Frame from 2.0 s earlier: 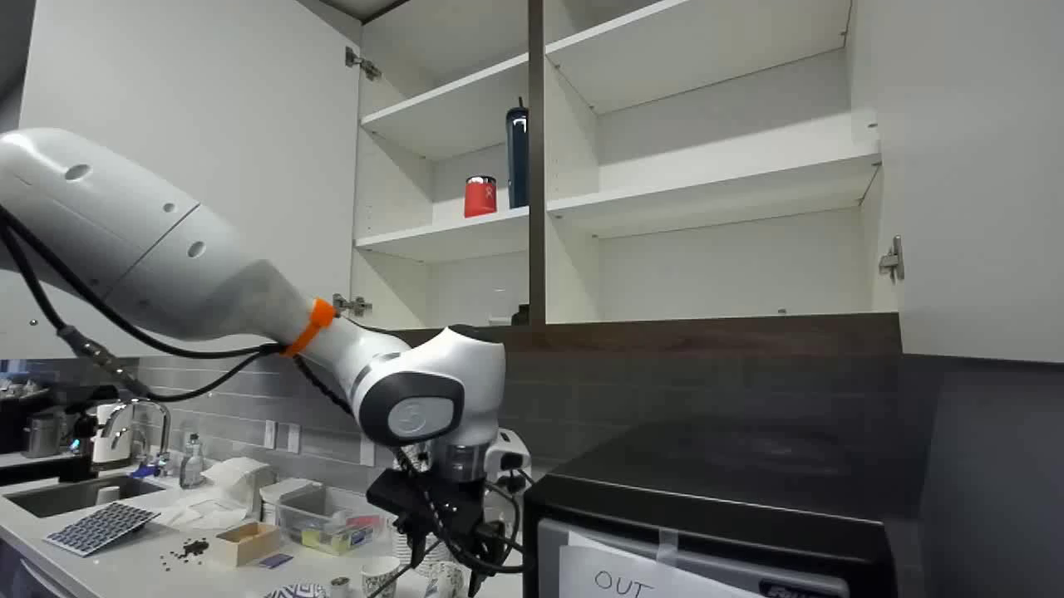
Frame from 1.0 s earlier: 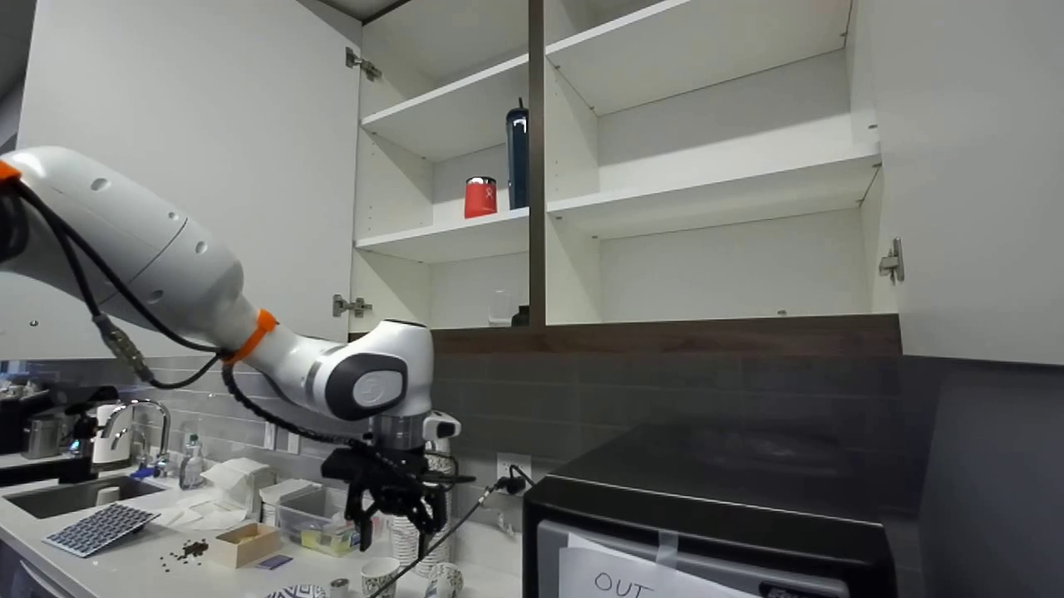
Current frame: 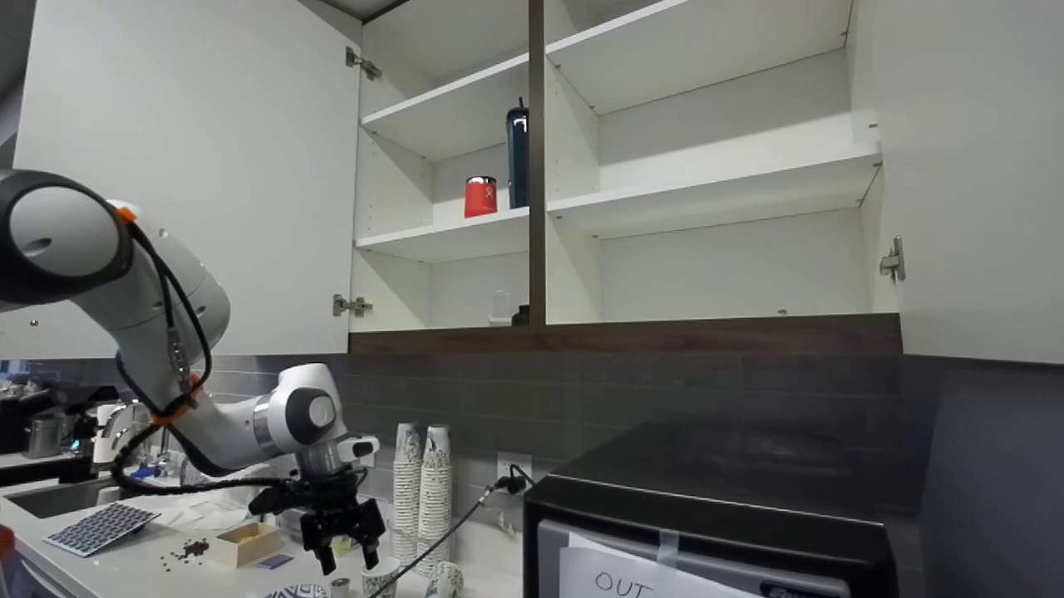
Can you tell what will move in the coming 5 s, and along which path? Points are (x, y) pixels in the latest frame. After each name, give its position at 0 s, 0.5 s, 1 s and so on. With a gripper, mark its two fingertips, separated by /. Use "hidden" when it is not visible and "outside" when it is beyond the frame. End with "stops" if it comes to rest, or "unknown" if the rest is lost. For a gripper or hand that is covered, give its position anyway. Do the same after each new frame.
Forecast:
gripper: (374, 564)/(333, 571) (373, 564)/(332, 572) (337, 596)/outside outside outside outside outside outside outside outside outside

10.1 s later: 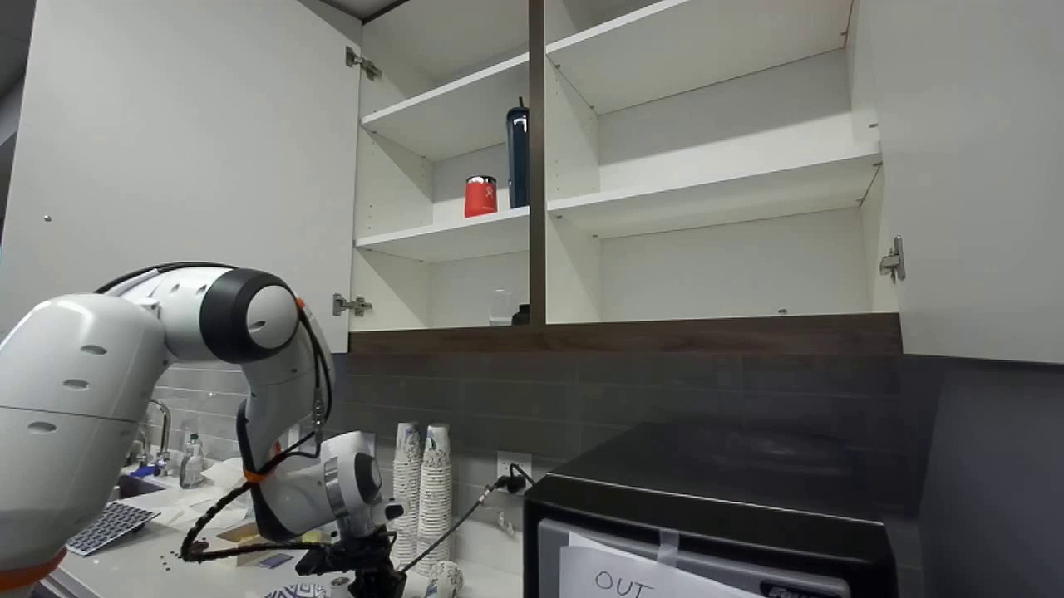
tan container: hidden (411, 595) (413, 592) (416, 589) (417, 586) (411, 586) (380, 590) (367, 591) (369, 592) (375, 593) (382, 596)
gripper: outside outside outside outside outside (377, 592)/(376, 592) (393, 591)/(392, 590) (389, 594)/(389, 593) (400, 593)/(399, 592) outside/(401, 596) outside

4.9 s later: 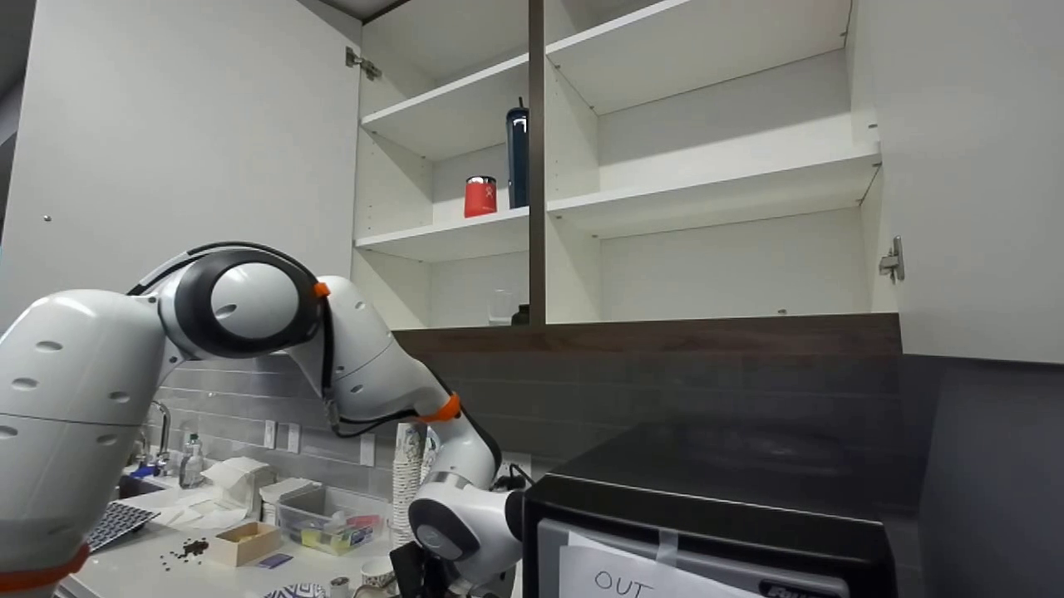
gripper: outside outside (411, 590)/(410, 588) (402, 578)/(402, 576) (401, 584)/(401, 582) (402, 590)/(400, 578) outside/(400, 567) outside/(402, 556) (431, 596)/(414, 548) (464, 574)/(437, 533) (432, 570)/(401, 536)

